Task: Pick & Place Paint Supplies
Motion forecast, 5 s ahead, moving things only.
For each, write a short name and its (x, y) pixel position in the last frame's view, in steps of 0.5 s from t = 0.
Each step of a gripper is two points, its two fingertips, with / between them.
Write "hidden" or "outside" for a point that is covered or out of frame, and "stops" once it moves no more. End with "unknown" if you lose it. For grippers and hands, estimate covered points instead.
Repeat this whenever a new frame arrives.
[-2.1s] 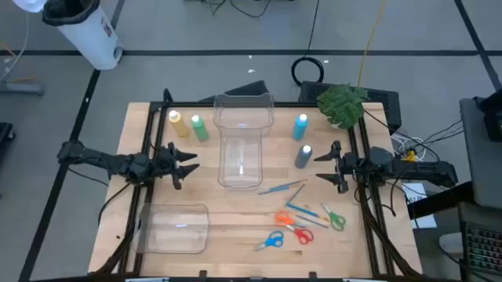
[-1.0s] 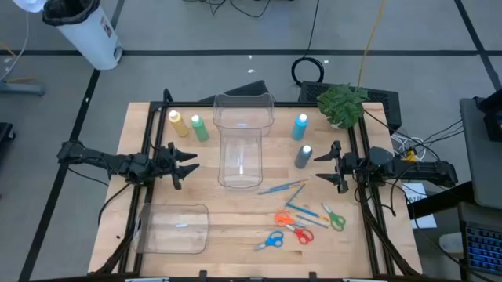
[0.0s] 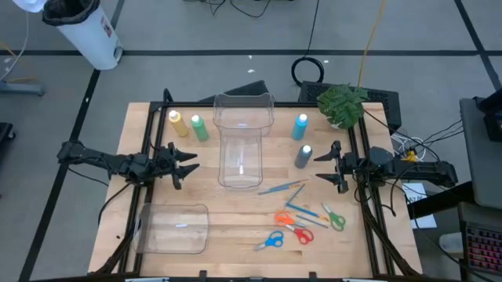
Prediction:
robot's left gripper: (198, 156)/(200, 165) (198, 156)/(200, 165) (198, 156)/(200, 165) (197, 154)/(199, 163) (185, 134)/(190, 143) (155, 109)/(169, 115) (156, 105)/(171, 109) (164, 114)/(176, 116) stops

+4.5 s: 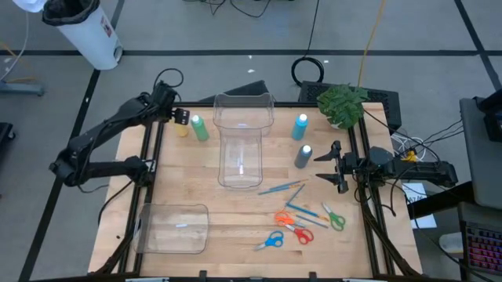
yellow paint bottle: (179, 124) (178, 124) (178, 124) (177, 117) (182, 93) (206, 94) (221, 96) (225, 99) (226, 101) stops
robot's left gripper: (168, 112)/(180, 115) (166, 114)/(178, 117) (170, 115)/(176, 116) (170, 109)/(175, 110) (170, 80)/(175, 81) (201, 80)/(206, 82) (217, 85)/(221, 87) (223, 88)/(227, 90) (223, 92)/(226, 95) (222, 93)/(227, 96) (220, 95)/(226, 100)

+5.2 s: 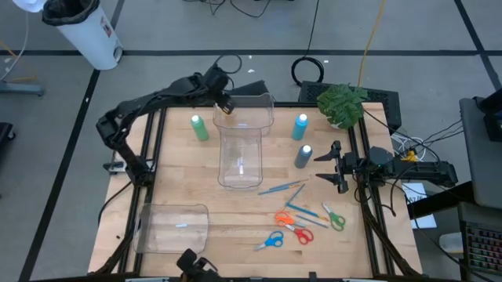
yellow paint bottle: (226, 104) (238, 116) (240, 118) (242, 120) (244, 122) (245, 123) (244, 121) (244, 118) (243, 118) (235, 110) (236, 129)
narrow clear plastic tray: (240, 157) (240, 158) (240, 160) (241, 162) (241, 163) (241, 162) (242, 171) (243, 180) stops
thin blue paintbrush: (279, 190) (279, 190) (279, 190) (279, 190) (279, 190) (279, 190) (284, 187) (289, 184) stops
blue paintbrush: (287, 185) (287, 185) (287, 185) (287, 185) (287, 185) (288, 185) (293, 186) (299, 188) stops
robot's left gripper: (218, 91)/(225, 96) (218, 90)/(225, 96) (227, 103)/(237, 114) (237, 114)/(243, 125) (236, 115)/(241, 125) (238, 119)/(242, 129) (236, 118)/(239, 124) (237, 115)/(240, 124) (237, 116)/(239, 122) (227, 103)/(230, 109) (226, 126)/(227, 133)

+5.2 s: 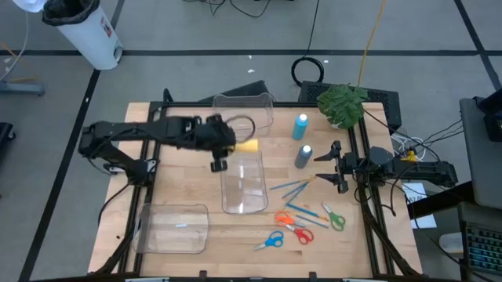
yellow paint bottle: (238, 146) (243, 154) (248, 162) (249, 163) (249, 160) (259, 149) (265, 147) (269, 147) (273, 148) (272, 144) (266, 142)
robot's left gripper: (234, 143)/(235, 150) (243, 157)/(243, 165) (243, 157)/(242, 164) (242, 156)/(242, 164) (241, 154)/(241, 162) (234, 138)/(235, 153) (231, 116)/(233, 131) (249, 131)/(249, 146) (251, 135)/(250, 149) (248, 129)/(247, 142) (246, 123)/(245, 140)
robot's right gripper: (315, 176)/(313, 163) (322, 170)/(320, 156) (316, 160)/(313, 146) (264, 176)/(263, 156) (258, 168)/(259, 154) (269, 161)/(271, 150) (286, 156)/(287, 144) (287, 157)/(287, 145) (287, 157)/(288, 146) (286, 156)/(286, 143) (279, 153)/(281, 140)

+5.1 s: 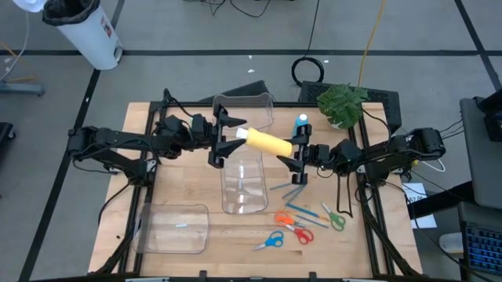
yellow paint bottle: (265, 142) (259, 145) (265, 139) (264, 137) (262, 135) (262, 133) (261, 133) (261, 135) (238, 112) (227, 100) (226, 102)
robot's left gripper: (246, 122)/(245, 141) (247, 128)/(246, 135) (241, 128)/(241, 135) (240, 114)/(239, 137) (239, 116)/(238, 136) (239, 117)/(238, 132) (239, 119)/(239, 127) (251, 120)/(251, 128) (231, 98)/(234, 105) (220, 87)/(224, 91) (225, 91)/(229, 95)
robot's right gripper: (279, 153)/(281, 140) (272, 153)/(274, 141) (277, 149)/(279, 137) (278, 147)/(280, 134) (277, 145)/(279, 132) (276, 146)/(278, 133) (276, 146)/(278, 133) (266, 145)/(269, 128) (271, 154)/(274, 137) stops

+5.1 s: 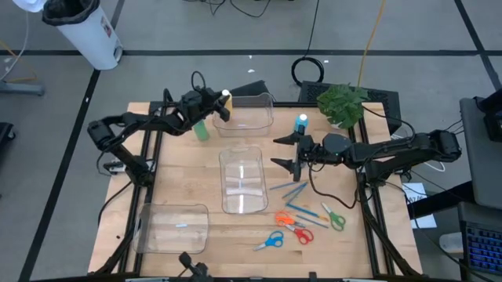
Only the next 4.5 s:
narrow clear plastic tray: (243, 180) (243, 180) (243, 180) (243, 180) (243, 180) (243, 180) (243, 179) (243, 170) (244, 161) (244, 160)
robot's left gripper: (225, 91)/(229, 94) (222, 92)/(226, 95) (216, 90)/(226, 97) (213, 85)/(224, 93) (200, 113)/(208, 122) stops
robot's right gripper: (271, 156)/(274, 140) (271, 156)/(274, 140) (271, 157)/(274, 140) (271, 157)/(274, 140) (272, 162)/(273, 145) (250, 184)/(249, 167) (237, 173)/(237, 157) (239, 153)/(242, 138) (238, 138)/(243, 124) (238, 159)/(240, 144)

